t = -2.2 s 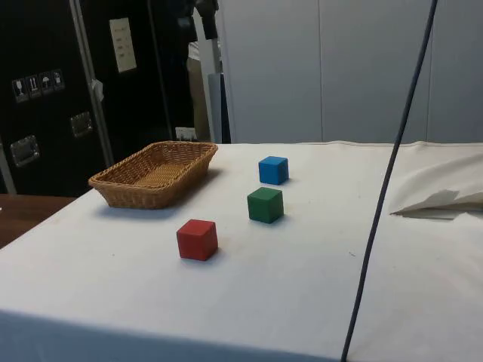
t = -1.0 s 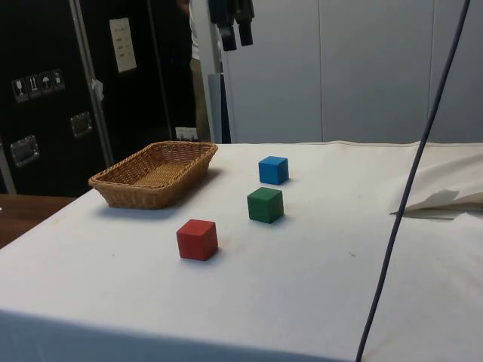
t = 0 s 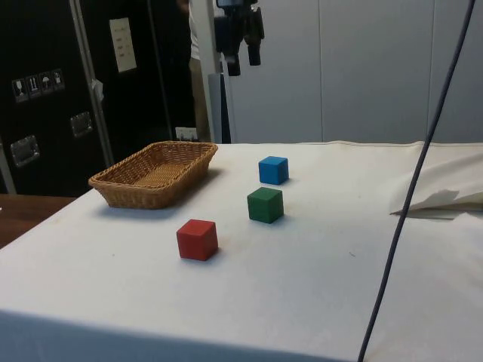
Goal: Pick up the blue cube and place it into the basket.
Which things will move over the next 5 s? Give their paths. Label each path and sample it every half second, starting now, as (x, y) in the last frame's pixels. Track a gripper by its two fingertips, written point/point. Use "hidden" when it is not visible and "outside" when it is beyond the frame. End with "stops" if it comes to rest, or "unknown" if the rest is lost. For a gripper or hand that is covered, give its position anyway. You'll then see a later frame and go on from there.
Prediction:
black robot gripper: (235, 75)/(255, 64) (247, 86)/(265, 76) (254, 95)/(271, 85) (260, 104)/(275, 93) (263, 118)/(278, 106) (261, 136)/(277, 123) (260, 149)/(275, 136) (262, 159)/(278, 146) (264, 171)/(279, 157) (266, 177)/(278, 165) (265, 175)/(275, 163)

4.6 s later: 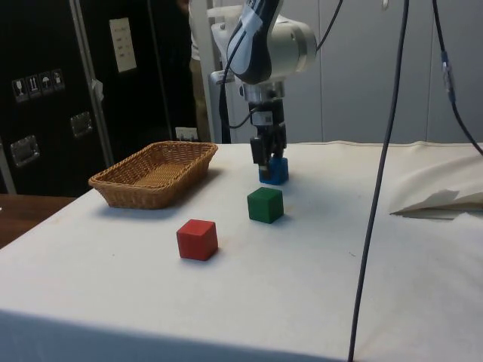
blue cube: (273, 170) (269, 167) (263, 153) (258, 135) (255, 122) (244, 120) (227, 120) (207, 120) (190, 126) (177, 135) (169, 148)
black robot gripper: (266, 178)/(278, 166) (264, 174)/(274, 162) (259, 160)/(269, 149) (254, 143)/(263, 132) (251, 129)/(260, 119) (240, 127)/(250, 117) (223, 127)/(233, 117) (202, 127)/(213, 117) (186, 133)/(196, 123) (172, 142)/(183, 131) (163, 155)/(175, 144)

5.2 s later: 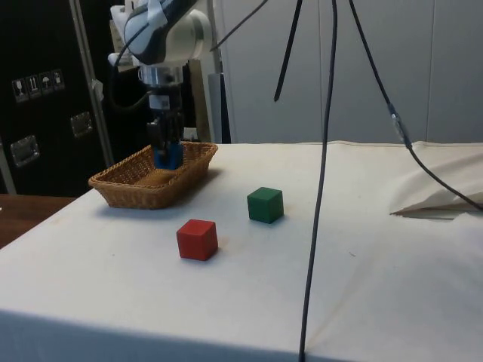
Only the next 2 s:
blue cube: (168, 156) (168, 169) stops
black robot gripper: (163, 163)/(174, 152) (162, 176)/(174, 164) (158, 174)/(177, 160) (152, 160)/(173, 146) (146, 148)/(169, 136)

